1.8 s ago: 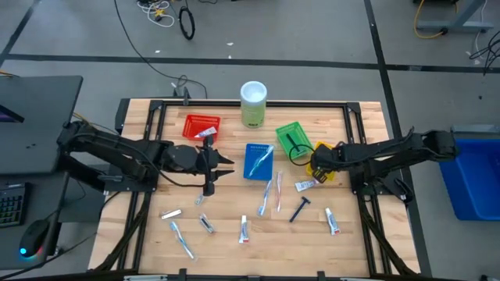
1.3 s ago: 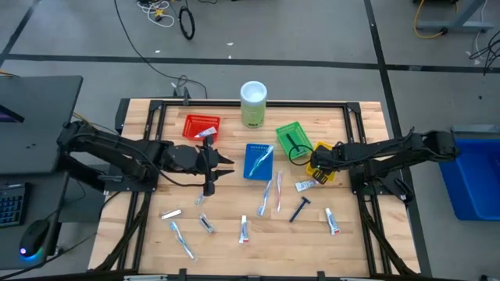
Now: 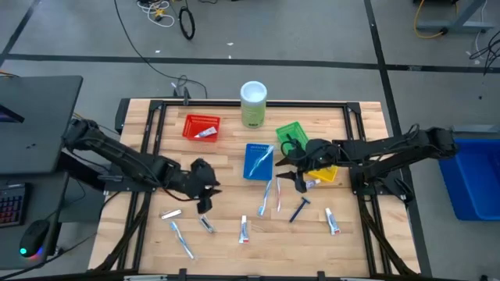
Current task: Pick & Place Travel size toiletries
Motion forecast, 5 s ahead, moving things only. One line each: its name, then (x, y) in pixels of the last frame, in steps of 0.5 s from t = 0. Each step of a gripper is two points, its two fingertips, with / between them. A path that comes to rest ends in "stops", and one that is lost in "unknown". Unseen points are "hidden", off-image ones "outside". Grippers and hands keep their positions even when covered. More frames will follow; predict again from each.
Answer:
small toothpaste tube: (244, 229) (244, 229) (244, 229) (244, 229) (244, 229) (244, 229) (244, 230) (245, 232) (240, 225) (231, 193) (213, 144)
robot's left gripper: (220, 185)/(222, 192) (232, 201)/(233, 209) (241, 209)/(245, 217) (243, 209)/(247, 217) (243, 211)/(248, 218) (243, 217)/(248, 224) (243, 222)/(248, 228) (245, 225)/(249, 233) (244, 226)/(246, 230) (229, 180)/(231, 183) (208, 129)/(209, 131)
robot's right gripper: (276, 176)/(276, 165) (271, 182)/(270, 168) stops

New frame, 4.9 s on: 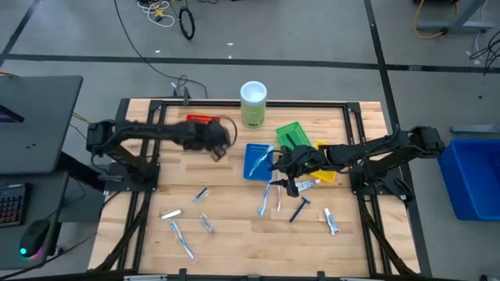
small toothpaste tube: (214, 145) (210, 137) (206, 129) (203, 124) hidden hidden hidden (203, 124) stops
wrapped blue toothbrush: (266, 197) (266, 197) (266, 197) (266, 197) (266, 197) (266, 197) (266, 197) (266, 197) (266, 195) (266, 182) (265, 156)
wrapped pink toothbrush: (279, 191) (279, 191) (279, 191) (279, 191) (279, 191) (279, 191) (279, 191) (279, 191) (282, 194) (295, 205) (295, 205)
robot's left gripper: (210, 136)/(212, 138) (202, 120)/(204, 122) (205, 122)/(207, 124) (206, 124)/(208, 128) (207, 121)/(212, 125) (215, 142)/(218, 148) (224, 164)/(226, 170) (223, 161)/(226, 167) stops
robot's right gripper: (270, 184)/(269, 171) (270, 183)/(270, 172) (271, 185)/(270, 173) (271, 185)/(270, 173) (266, 177)/(266, 164) (269, 182)/(268, 169) (269, 207)/(264, 195) (268, 208)/(262, 198) (266, 206)/(264, 204) (260, 190)/(259, 189) (264, 158)/(264, 157)

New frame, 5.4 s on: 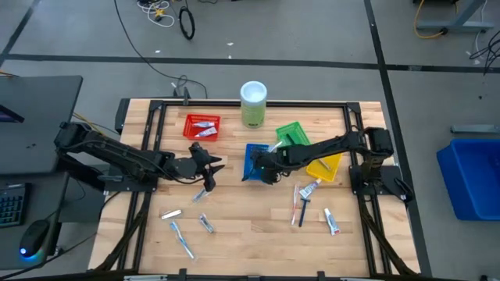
robot's left gripper: (222, 159)/(224, 165) (222, 160)/(224, 166) (222, 160)/(224, 166) (222, 160)/(224, 166) (221, 157)/(224, 163) (221, 157)/(224, 163) (221, 158)/(224, 163) (221, 158)/(224, 163) (222, 159)/(225, 164) (225, 162)/(227, 168) (238, 181)/(239, 187)
robot's right gripper: (264, 161)/(263, 160) (262, 165)/(259, 163) (259, 171)/(256, 168) (262, 170)/(256, 163) (273, 171)/(268, 162) (289, 192)/(286, 182) (296, 204)/(293, 194) (289, 220)/(284, 210) (286, 218)/(280, 205) (289, 219)/(282, 207) (298, 215)/(292, 203)

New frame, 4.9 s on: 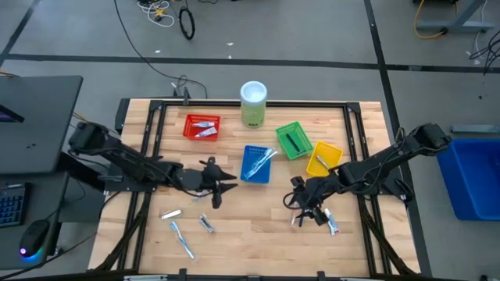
dark blue razor: (303, 212) (303, 212) (303, 212) (303, 212) (301, 212) (289, 191) (281, 152) (290, 141) stops
robot's left gripper: (237, 178)/(238, 185) (239, 181)/(240, 188) (239, 178)/(241, 185) (239, 178)/(241, 185) (239, 178)/(241, 185) (239, 178)/(241, 185) (239, 176)/(241, 182) (239, 175)/(241, 181) (239, 175)/(241, 181) (239, 175)/(241, 181) (228, 186)/(230, 192)
robot's right gripper: (296, 218)/(289, 206) (305, 217)/(299, 207) (308, 221)/(302, 212) (305, 217)/(300, 210) (305, 214)/(303, 211) (292, 207)/(292, 205) (286, 134)/(287, 133) (288, 129)/(289, 128) (289, 131)/(291, 130) (287, 129)/(294, 125) (283, 132)/(290, 125)

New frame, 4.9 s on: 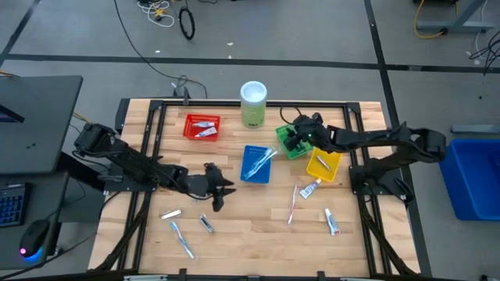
wrapped silver nail clipper: (202, 196) (202, 196) (202, 196) (202, 196) hidden hidden hidden (248, 177) (254, 177) (258, 176) (258, 176)
robot's left gripper: (234, 184)/(235, 190) (217, 189)/(219, 194) (224, 182)/(225, 186) (208, 177)/(211, 186) (195, 188)/(201, 196) (195, 193)/(200, 201) (204, 195)/(205, 197) (239, 180)/(241, 183) (251, 178)/(253, 181) stops
robot's right gripper: (287, 128)/(295, 122) (275, 137)/(281, 130) (275, 138)/(280, 130) (272, 134)/(278, 125) (269, 143)/(273, 132) (268, 149)/(271, 137) (267, 168)/(266, 155) (264, 177)/(262, 165) (258, 184)/(254, 172) (256, 180)/(255, 175) (256, 179)/(255, 176)

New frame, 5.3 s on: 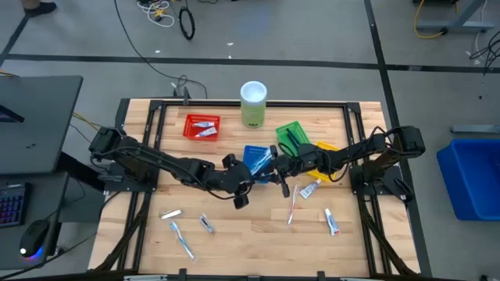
wrapped silver nail clipper: (258, 176) (270, 176) hidden hidden hidden hidden hidden (321, 171) stops
robot's left gripper: (253, 177)/(255, 182) (252, 175)/(255, 183) (252, 175)/(255, 182) (252, 175)/(255, 182) (252, 173)/(255, 181) (252, 177)/(254, 185) (249, 191)/(251, 198) (245, 194)/(248, 202) (245, 198)/(247, 206) (243, 202)/(245, 209) (220, 200)/(223, 206)
robot's right gripper: (256, 179)/(255, 177) (270, 178)/(270, 175) (314, 148)/(316, 146) (321, 157)/(323, 156) (318, 161)/(323, 158) (316, 158)/(324, 151) (291, 158)/(295, 150) (282, 172)/(282, 161) (282, 173)/(282, 162) (284, 182)/(282, 169) (284, 184)/(281, 172)

